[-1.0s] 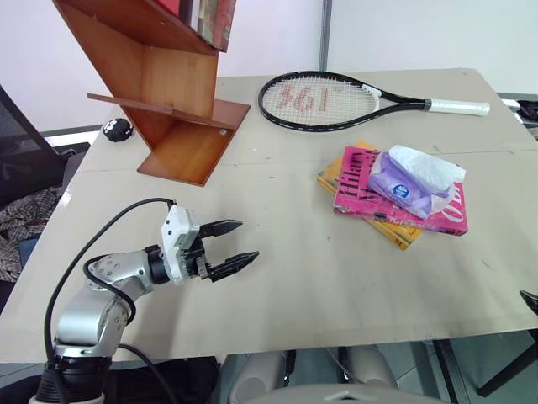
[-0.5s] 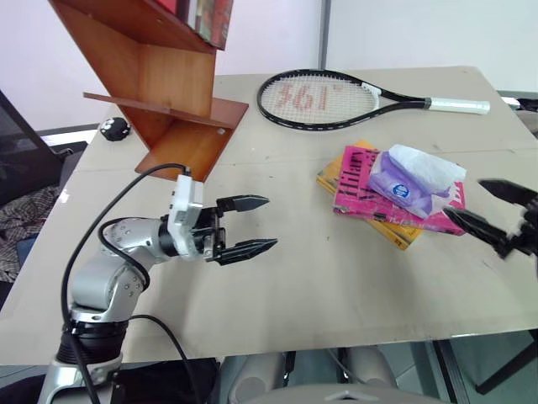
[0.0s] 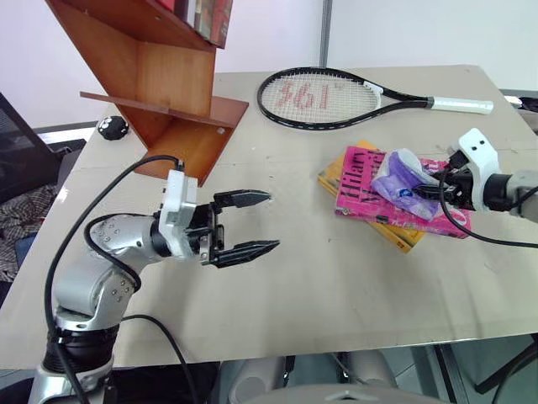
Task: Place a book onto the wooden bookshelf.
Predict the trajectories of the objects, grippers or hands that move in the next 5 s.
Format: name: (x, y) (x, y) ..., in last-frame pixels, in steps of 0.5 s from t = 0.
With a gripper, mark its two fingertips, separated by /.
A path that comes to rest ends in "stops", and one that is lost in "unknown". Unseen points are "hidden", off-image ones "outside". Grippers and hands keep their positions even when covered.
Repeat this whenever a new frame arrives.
purple tissue pack: (409, 183) (466, 206) (523, 262) (525, 266) (525, 266) (525, 266) (525, 266) (532, 270) (534, 274) stops
pink book: (403, 192) (407, 193) (397, 188) (400, 190) (384, 187) (358, 188) (358, 188) (366, 190) (371, 191) stops
left gripper: (272, 196)/(280, 242) (302, 199)/(303, 254) (324, 228)/(313, 287) (303, 217)/(304, 265) (289, 221)/(297, 266) (257, 227)/(274, 260) (296, 238)/(295, 247) (332, 210)/(326, 219) (340, 186)/(335, 199) (333, 175)/(329, 188) (346, 189)/(340, 200)
right gripper: (411, 190)/(425, 178) (463, 194)/(473, 189) outside (503, 194)/(509, 193) (443, 194)/(447, 191) (414, 190)/(418, 186) (442, 271)/(458, 234) (441, 289)/(467, 245) (440, 292)/(470, 250) (432, 287)/(461, 245) (431, 281)/(461, 241)

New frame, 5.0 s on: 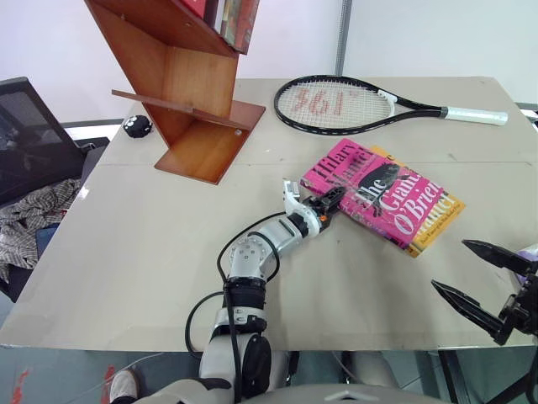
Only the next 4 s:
purple tissue pack: (534, 274) (534, 274) (531, 274) (528, 274) (525, 269) (523, 267) (521, 266) (516, 262) (513, 259)
pink book: (372, 193) (372, 189) (341, 158) (322, 85) (240, 60) (173, 61) (156, 78) (142, 98) (128, 98)
left gripper: (346, 189)/(340, 200) (343, 188)/(339, 198) (311, 163)/(308, 173) (286, 101)/(282, 102) (205, 58)/(202, 71) (158, 50)/(155, 72) (171, 73)/(167, 93) (174, 90)/(180, 126) (165, 84)/(186, 142)
right gripper: (431, 281)/(461, 241) (437, 255)/(468, 213) (437, 244)/(467, 202) (447, 193)/(477, 153) (449, 174)/(473, 135) (451, 177)/(474, 134) (464, 186)/(490, 142) (473, 181)/(497, 138) (477, 173)/(498, 131)

